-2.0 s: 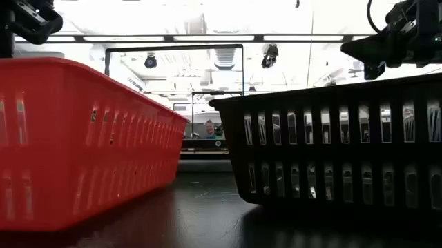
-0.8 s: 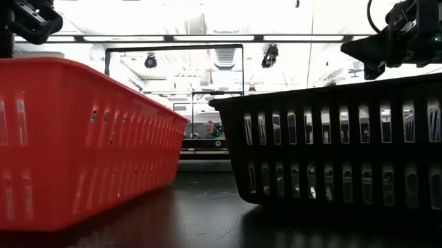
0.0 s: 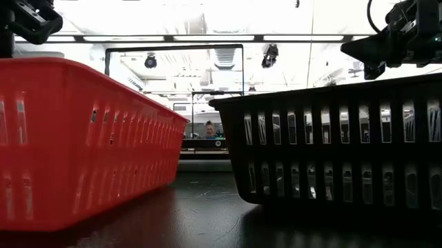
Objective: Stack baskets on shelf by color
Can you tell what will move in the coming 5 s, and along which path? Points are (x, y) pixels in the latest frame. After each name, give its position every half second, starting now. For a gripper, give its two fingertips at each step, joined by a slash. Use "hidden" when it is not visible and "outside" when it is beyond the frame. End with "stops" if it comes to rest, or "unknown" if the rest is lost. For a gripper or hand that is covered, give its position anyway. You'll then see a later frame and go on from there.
robot's right gripper: (337, 63)/(337, 63) (337, 63)/(337, 63) (337, 63)/(337, 63) (337, 63)/(337, 63) (337, 63)/(337, 63) (336, 46)/(336, 46) (336, 44)/(336, 44) (334, 10)/(334, 10) (318, 9)/(318, 9) (318, 12)/(318, 12) (316, 17)/(316, 18)

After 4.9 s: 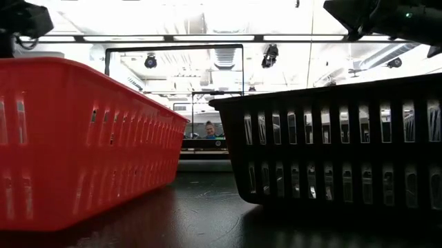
robot's left gripper: outside (109, 13)/(109, 13) (109, 28)/(109, 28) (129, 33)/(129, 33) (153, 20)/(153, 20) (94, 91)/(94, 91) (77, 114)/(78, 114) (82, 134)/(88, 135) (83, 139)/(90, 142) (77, 147)/(78, 148) (75, 119)/(75, 119)
robot's right gripper: (317, 15)/(317, 15) (315, 22)/(315, 22) (314, 26)/(314, 26) (315, 24)/(315, 24) (315, 21)/(315, 21) (313, 26)/(313, 26) (311, 32)/(311, 32) (311, 32)/(311, 32) (310, 30)/(310, 30) (310, 31)/(310, 31) (309, 38)/(309, 38)

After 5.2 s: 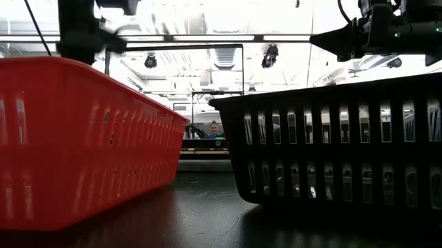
small red slotted basket: hidden (151, 78) (192, 91) (202, 109) (202, 122) (203, 123) (202, 125) (202, 127) stops
robot's left gripper: (86, 91)/(86, 91) (150, 74)/(150, 74) (189, 88)/(189, 88) (196, 112)/(196, 112) (196, 120)/(196, 120) (197, 122)/(197, 122) (195, 123)/(195, 123) (194, 125)/(194, 125) (195, 124)/(195, 125) (190, 89)/(190, 89) (169, 99)/(169, 99)

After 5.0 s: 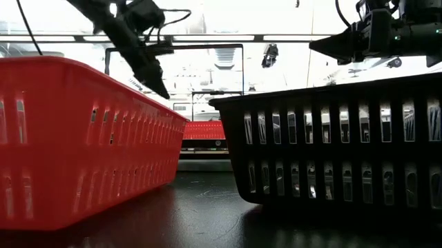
robot's left gripper: (169, 99)/(169, 99) (167, 114)/(167, 114) (169, 122)/(169, 122) (172, 122)/(172, 122) (167, 104)/(167, 104) (176, 78)/(176, 78) (176, 41)/(176, 41) (168, 35)/(168, 35) (159, 28)/(159, 28) stops
robot's right gripper: (309, 46)/(309, 46) (309, 43)/(309, 43) (308, 40)/(308, 40) (308, 40)/(308, 40) (308, 43)/(308, 43) (310, 38)/(310, 39) (287, 12)/(287, 12) (288, 71)/(288, 71) (298, 104)/(298, 105) (310, 136)/(309, 134) (314, 148)/(313, 147)

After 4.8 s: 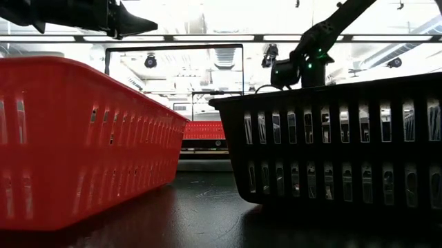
white plastic basket: hidden hidden (279, 68) (257, 76) (220, 96) (204, 115) (202, 121) (202, 121) (201, 120) (194, 120) (189, 119)
robot's left gripper: (157, 25)/(157, 25) (157, 26)/(157, 26) (157, 27)/(157, 27) (157, 27)/(157, 27) (157, 25)/(157, 25) (156, 23)/(156, 23) (156, 26)/(156, 26) (142, 76)/(142, 76) (141, 98)/(141, 98) (139, 100)/(139, 100) (128, 106)/(128, 106)
robot's right gripper: (313, 146)/(312, 145) (320, 129)/(320, 129) (286, 69)/(286, 69) (255, 67)/(255, 67) (215, 83)/(215, 83) (210, 99)/(210, 99) (233, 63)/(233, 66) (274, 95)/(274, 95) (253, 112)/(253, 112) (248, 109)/(248, 109) (253, 110)/(253, 110)

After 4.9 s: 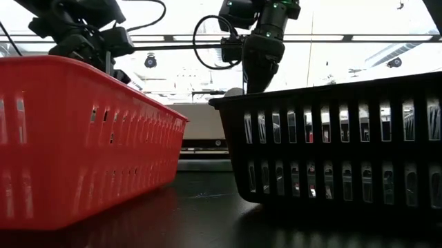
robot's left gripper: (126, 104)/(126, 104) (154, 93)/(154, 93) (160, 110)/(160, 110) (152, 107)/(152, 107) (147, 100)/(147, 100) (148, 89)/(148, 89) (147, 91)/(147, 91) (154, 81)/(154, 81) (157, 73)/(157, 73) stops
robot's right gripper: (249, 108)/(249, 108) (251, 114)/(251, 114) (231, 105)/(231, 105) (230, 104)/(230, 104) (225, 103)/(225, 103) (204, 120)/(204, 120) (198, 119)/(198, 119) (219, 83)/(219, 83) (255, 57)/(255, 57) (314, 63)/(313, 70) (371, 97)/(363, 105)

